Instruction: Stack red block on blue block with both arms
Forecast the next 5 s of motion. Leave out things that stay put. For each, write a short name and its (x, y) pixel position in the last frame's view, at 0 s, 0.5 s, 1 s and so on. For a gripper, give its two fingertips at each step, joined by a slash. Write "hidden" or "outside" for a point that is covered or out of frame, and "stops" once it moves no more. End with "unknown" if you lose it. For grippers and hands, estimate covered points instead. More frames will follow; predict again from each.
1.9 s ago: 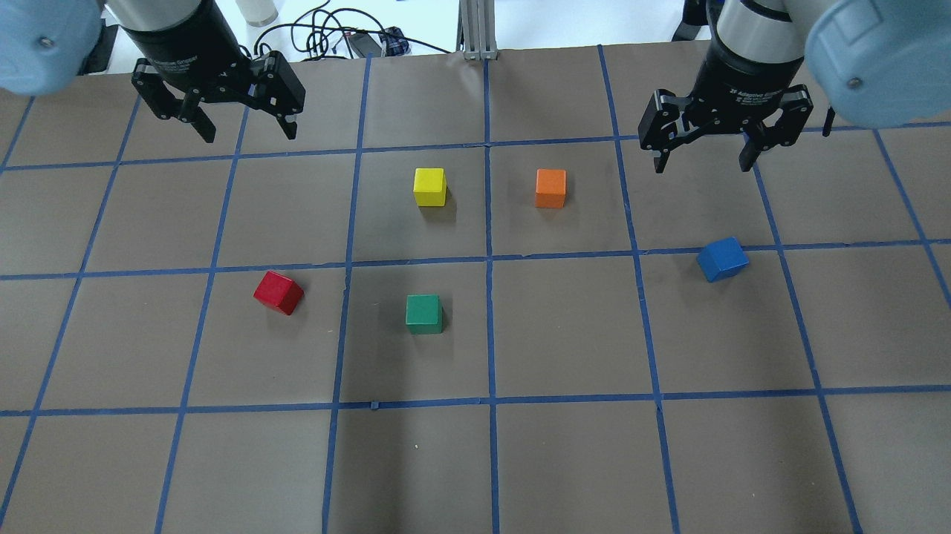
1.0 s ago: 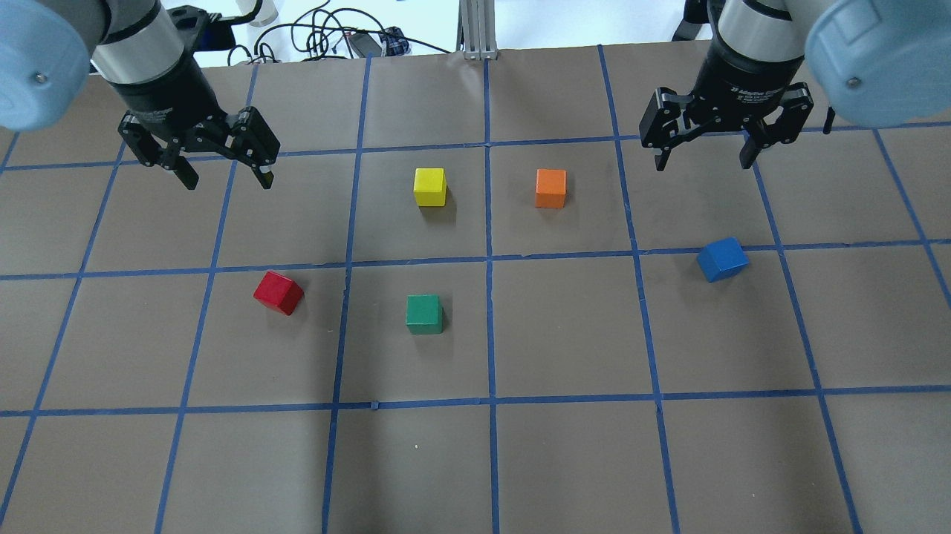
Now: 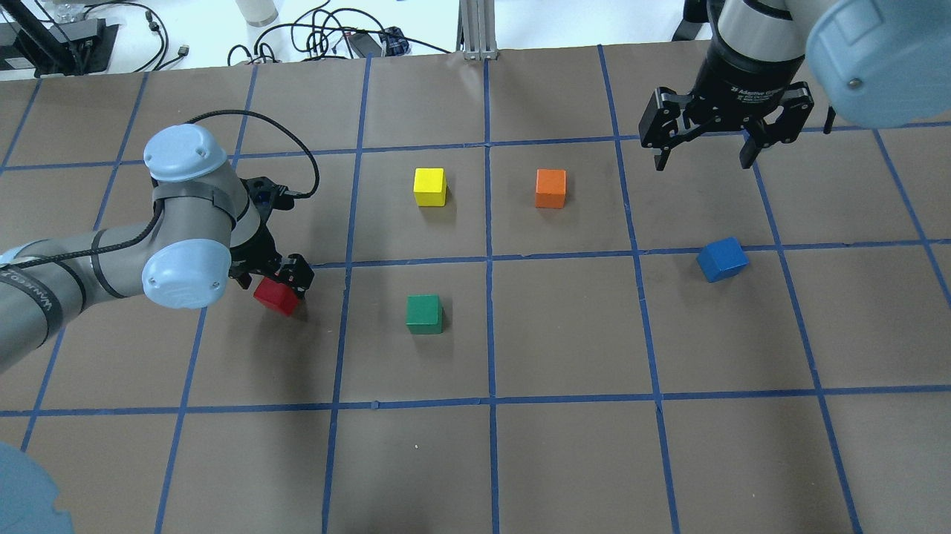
red block: (278, 292) (285, 285) (365, 254) (420, 240) (448, 246) (476, 251) (489, 254) stops
robot's left gripper: (247, 283)/(297, 291) (270, 287)/(299, 291) (338, 248)/(369, 249) (433, 245)/(464, 242) (466, 256)/(497, 253) (431, 227)/(484, 218) (308, 156)/(372, 154) (233, 155)/(308, 155) (231, 169)/(306, 169) stops
robot's right gripper: (661, 165)/(739, 163) (661, 165)/(740, 164) (662, 165)/(740, 164) (662, 166)/(741, 164) (662, 168)/(740, 166) (661, 170)/(738, 169) (651, 177)/(726, 176) (617, 168)/(686, 164) (537, 185)/(597, 177) (501, 213)/(556, 202) (479, 236)/(531, 223)

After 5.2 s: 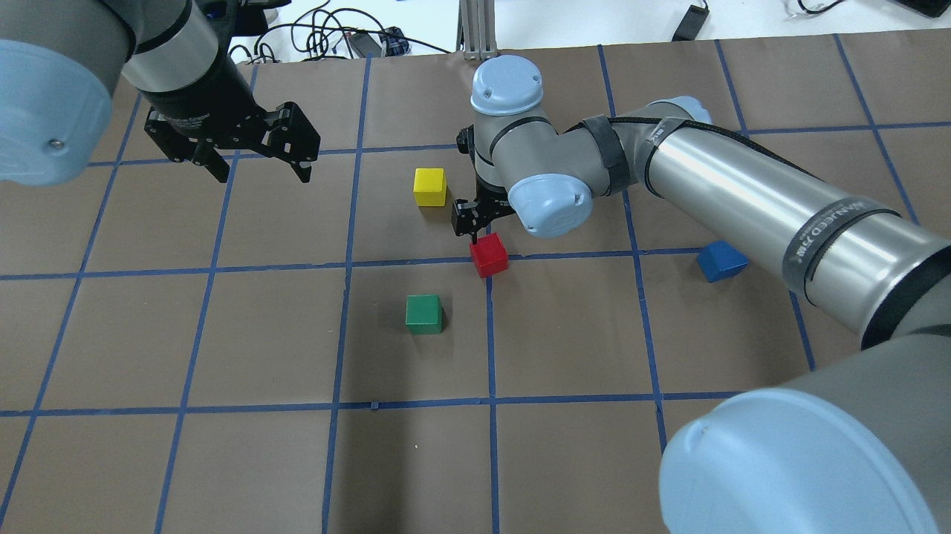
red block: (489, 254) (489, 254) (489, 254) (490, 253) (502, 247) (561, 212) (651, 217) (734, 230) stops
robot's right gripper: (477, 239)/(527, 226) (469, 244)/(519, 232) (464, 255)/(514, 244) (470, 270)/(517, 259) (478, 264)/(508, 257) (528, 230)/(562, 226) (660, 219)/(695, 218) (721, 246)/(755, 240) stops

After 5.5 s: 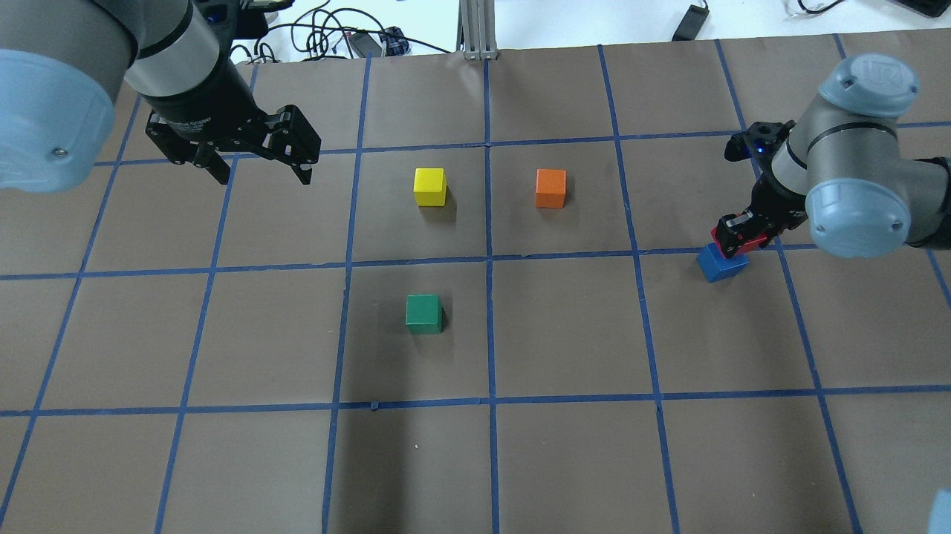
robot's right gripper: (727, 252)/(757, 244) (725, 255)/(755, 247) (723, 257)/(754, 248) (719, 256)/(769, 242) (733, 231)/(789, 218) (758, 176)/(826, 169) (686, 169)/(758, 162) (671, 173)/(747, 169) (674, 193)/(752, 194) stops

